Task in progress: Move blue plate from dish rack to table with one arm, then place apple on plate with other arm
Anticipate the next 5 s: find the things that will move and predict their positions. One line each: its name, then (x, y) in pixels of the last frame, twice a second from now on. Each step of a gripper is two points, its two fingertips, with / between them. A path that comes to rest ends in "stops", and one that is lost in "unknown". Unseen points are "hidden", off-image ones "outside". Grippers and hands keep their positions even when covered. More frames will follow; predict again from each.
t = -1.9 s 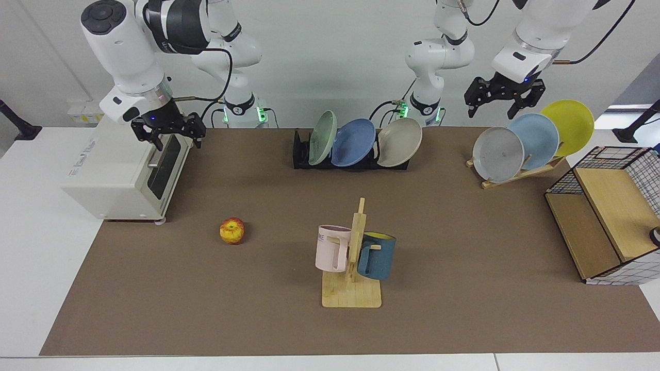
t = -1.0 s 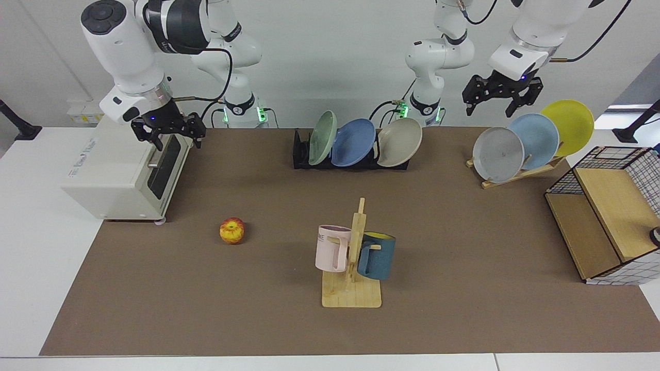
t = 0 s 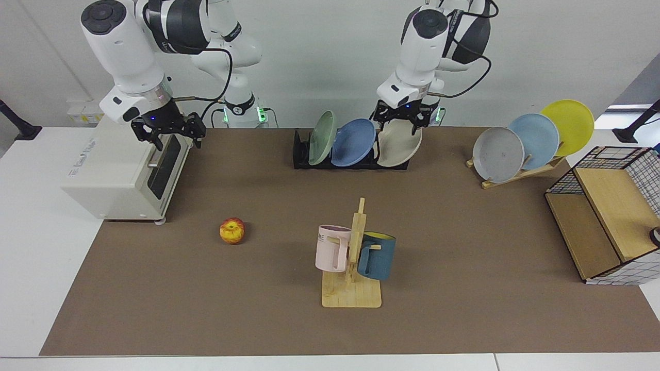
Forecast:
blue plate: (353, 142) (353, 142) (353, 141) (358, 140) (385, 161) (383, 186) (370, 195) (359, 202) stops
red-yellow apple: (232, 231) (232, 231) (232, 231) (232, 231) (233, 232) (234, 232) (231, 225) (247, 202) (267, 193) (316, 193) (353, 193)
robot's left gripper: (382, 130)/(410, 134) (360, 136)/(385, 141) (364, 137)/(371, 139) (373, 128)/(376, 129) (406, 149)/(409, 150) (406, 183)/(409, 183) (394, 196)/(397, 197) (383, 195)/(389, 198) (389, 197)/(399, 200) (422, 154)/(438, 157) (433, 132)/(468, 135)
robot's right gripper: (163, 150)/(199, 147) (170, 163)/(206, 159) (196, 210)/(229, 205) (223, 234)/(253, 229) (216, 236)/(245, 228) (225, 236)/(248, 229) (220, 232)/(243, 226) (244, 203)/(268, 200) (250, 193)/(274, 192) (318, 192)/(340, 193) (347, 193)/(366, 196)

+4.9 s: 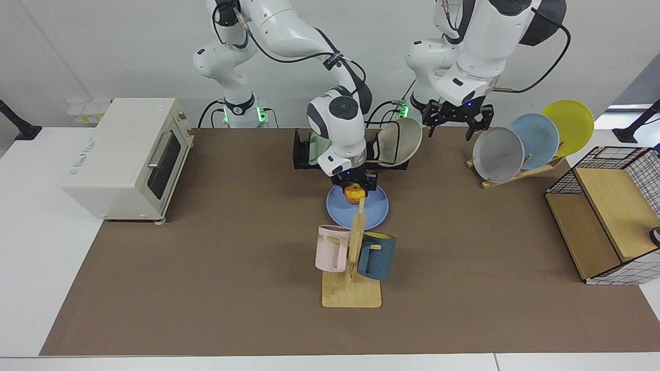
robot's left gripper: (431, 135)/(466, 138) (442, 138)/(479, 142) (441, 137)/(477, 140) (443, 128)/(479, 131) (444, 127)/(480, 130) (444, 124)/(480, 127) (445, 123)/(482, 126) (450, 124)/(487, 126) stops
robot's right gripper: (346, 193)/(366, 196) (346, 193)/(365, 197) (344, 191)/(365, 196) (338, 193)/(363, 199) (265, 187)/(296, 191) (184, 187)/(218, 185) (145, 175)/(181, 172) (148, 165)/(184, 164) (156, 165)/(192, 164) (161, 169)/(198, 167) (161, 169)/(197, 167)

